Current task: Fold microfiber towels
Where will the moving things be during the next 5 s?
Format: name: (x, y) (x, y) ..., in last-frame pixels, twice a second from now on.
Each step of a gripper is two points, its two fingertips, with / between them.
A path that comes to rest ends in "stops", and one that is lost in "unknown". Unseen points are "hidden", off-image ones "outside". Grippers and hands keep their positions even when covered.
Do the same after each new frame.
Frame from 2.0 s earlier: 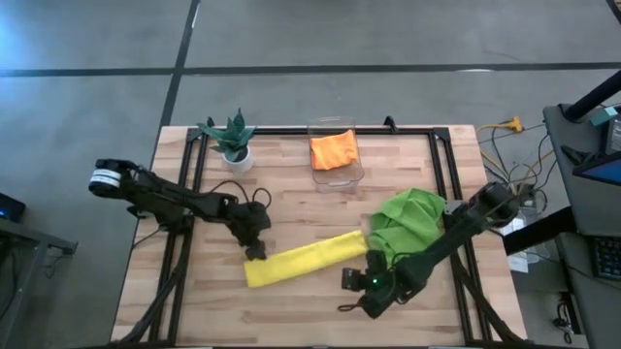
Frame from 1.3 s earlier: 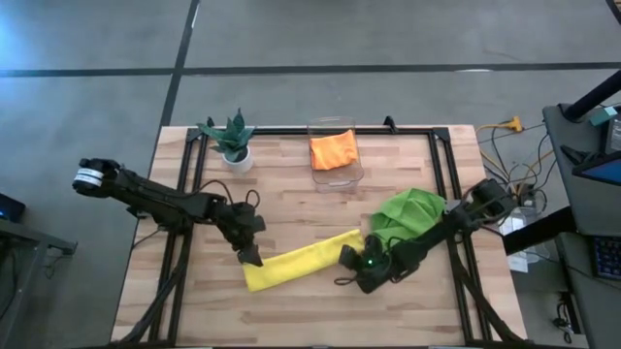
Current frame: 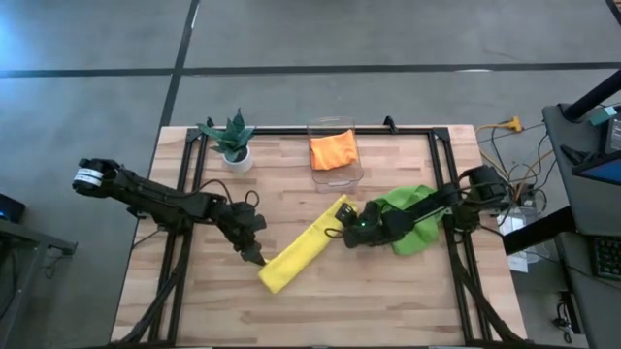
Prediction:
yellow microfiber towel: (308, 244) (308, 244) (306, 246) (307, 247) (303, 248) (293, 255) (288, 268) (287, 274) stops
robot's left gripper: (261, 260)/(265, 265) (277, 261)/(279, 265) (315, 257)/(317, 259) (311, 250)/(312, 251) (304, 222)/(304, 222) (273, 209)/(273, 209) (263, 216)/(263, 216) (264, 221)/(264, 222) (269, 224)/(269, 224) stops
robot's right gripper: (345, 213)/(348, 216) (346, 214)/(346, 214) (345, 219)/(345, 219) (345, 221)/(345, 221) (336, 219)/(336, 219) (310, 225)/(310, 225) (286, 264)/(286, 264) (287, 276)/(287, 276) (281, 277)/(281, 277) (279, 285)/(280, 281) (282, 282)/(287, 273)

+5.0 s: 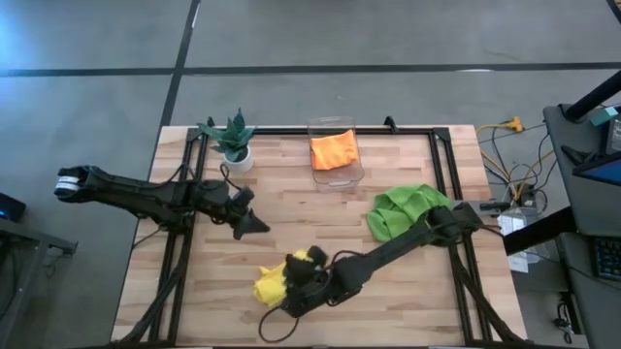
yellow microfiber towel: (284, 277) (284, 277) (285, 278) (285, 278) (285, 278) (285, 279) (285, 280) (285, 279) (287, 274) (290, 269) (306, 202)
robot's left gripper: (270, 229)/(270, 229) (268, 279)/(268, 280) (274, 294)/(274, 294) (279, 292)/(279, 292) (265, 283)/(265, 284) (266, 285)/(266, 286) (266, 285)/(266, 285) (265, 284)/(265, 285) (265, 285)/(265, 285) (265, 282)/(265, 283) (258, 256)/(258, 257)
robot's right gripper: (282, 282)/(287, 273) (296, 287)/(301, 282) (313, 267)/(316, 266) (313, 268)/(318, 266) (309, 251)/(324, 250) (298, 264)/(312, 263) (286, 280)/(298, 276) (288, 280)/(299, 276) (291, 278)/(297, 275) (296, 270)/(297, 270) (315, 207)/(316, 207)

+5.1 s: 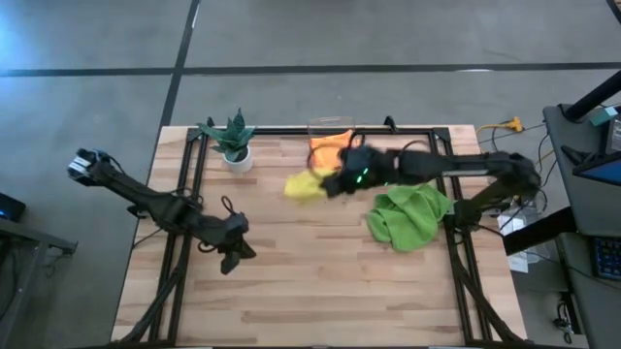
yellow microfiber towel: (310, 185) (323, 158) (310, 161) (331, 169) (332, 168) (336, 168) (342, 174) stops
robot's left gripper: (256, 255)/(256, 255) (258, 255)/(258, 256) (272, 254)/(272, 255) (277, 249)/(277, 250) stops
robot's right gripper: (320, 189)/(320, 189) (330, 155)/(330, 155) (319, 157)/(319, 157) (348, 165)/(348, 165) (349, 167)/(349, 167) (351, 167)/(352, 166) (352, 173)/(353, 173) (349, 169)/(358, 165) (350, 167)/(353, 165) (360, 174)/(360, 174) (345, 173)/(345, 173)

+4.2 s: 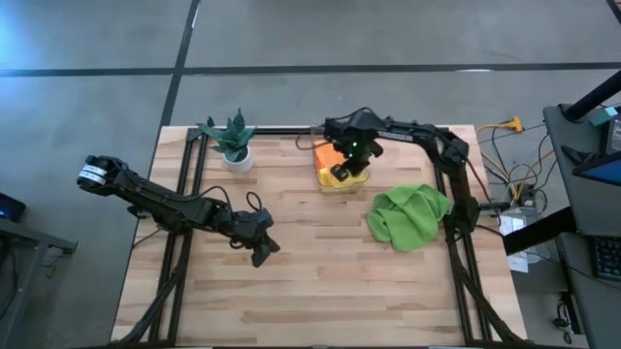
robot's left gripper: (279, 248)/(279, 248) (279, 247)/(280, 247) (282, 248)/(283, 248) (283, 247)/(283, 248) (283, 248)/(283, 248) (293, 246)/(293, 246) (300, 235)/(300, 235) (301, 231)/(301, 232) (299, 197)/(299, 197) stops
robot's right gripper: (354, 175)/(355, 175) (357, 165)/(357, 165) (334, 176)/(334, 176) (322, 186)/(322, 186) (337, 155)/(337, 155) (388, 190)/(388, 190) (393, 238)/(393, 238) (386, 221)/(390, 211) (391, 207)/(398, 197) (398, 208)/(407, 200) (401, 198)/(402, 198)

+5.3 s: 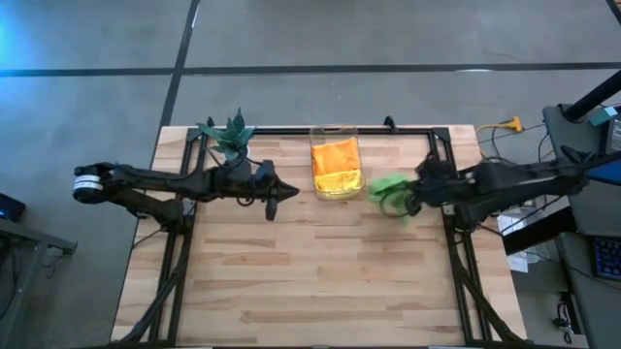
green microfiber towel: (397, 195) (387, 191) (378, 185) (369, 174) (361, 163) (363, 161) (369, 161) stops
robot's left gripper: (298, 191)/(299, 192) (313, 188)/(313, 189) (343, 174)/(345, 192) (349, 156)/(357, 177) (347, 145)/(359, 163) (329, 133)/(344, 148) (336, 135)/(351, 152) (338, 135)/(353, 152) (337, 134)/(352, 149) (337, 133)/(352, 148) (344, 137)/(351, 145)
robot's right gripper: (405, 185)/(405, 185) (406, 174)/(406, 174) (393, 169)/(393, 169) (389, 149)/(389, 149) (374, 147)/(374, 147) stops

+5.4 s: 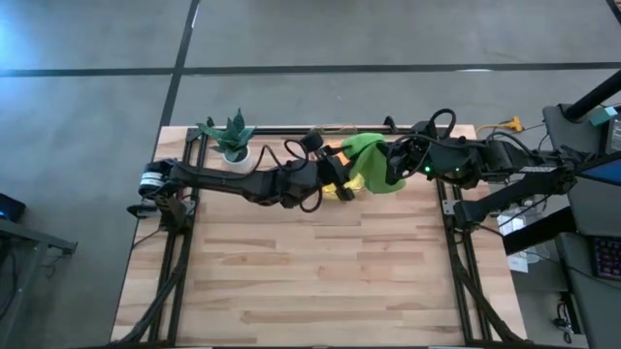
green microfiber towel: (373, 163) (368, 167) (364, 171) (343, 180) (312, 193) (312, 202) (324, 200) (319, 198) (325, 203) (328, 203) (335, 202)
robot's left gripper: (349, 143)/(355, 152) (339, 132)/(346, 141) (342, 130)/(342, 130) (320, 141)/(320, 141) (319, 169)/(319, 169) (324, 176)/(324, 176) stops
robot's right gripper: (378, 144)/(378, 144) (377, 143)/(377, 143) (373, 154)/(373, 154) (386, 159)/(386, 159) (383, 180)/(384, 177) (354, 210)/(356, 194) (342, 203)/(349, 187) (351, 191)/(352, 191) (348, 203)/(351, 193) (334, 203)/(338, 195) (355, 188)/(355, 187)

